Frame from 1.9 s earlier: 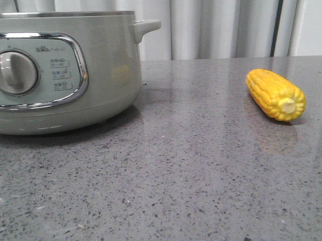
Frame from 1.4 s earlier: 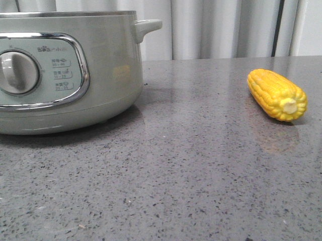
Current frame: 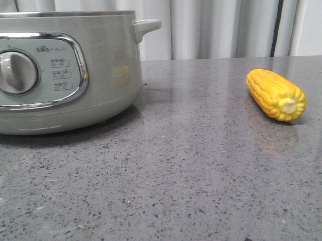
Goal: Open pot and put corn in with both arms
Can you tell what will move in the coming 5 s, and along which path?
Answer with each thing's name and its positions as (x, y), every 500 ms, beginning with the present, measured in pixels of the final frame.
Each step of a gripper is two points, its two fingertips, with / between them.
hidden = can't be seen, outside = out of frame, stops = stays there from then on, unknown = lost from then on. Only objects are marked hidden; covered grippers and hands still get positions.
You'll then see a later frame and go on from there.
yellow corn cob: (275, 95) (276, 95) (277, 95) (277, 94) hidden (43, 8) hidden hidden hidden hidden hidden
right gripper: outside outside outside (253, 101)/(306, 99) outside (25, 0)/(80, 4) outside outside outside outside outside

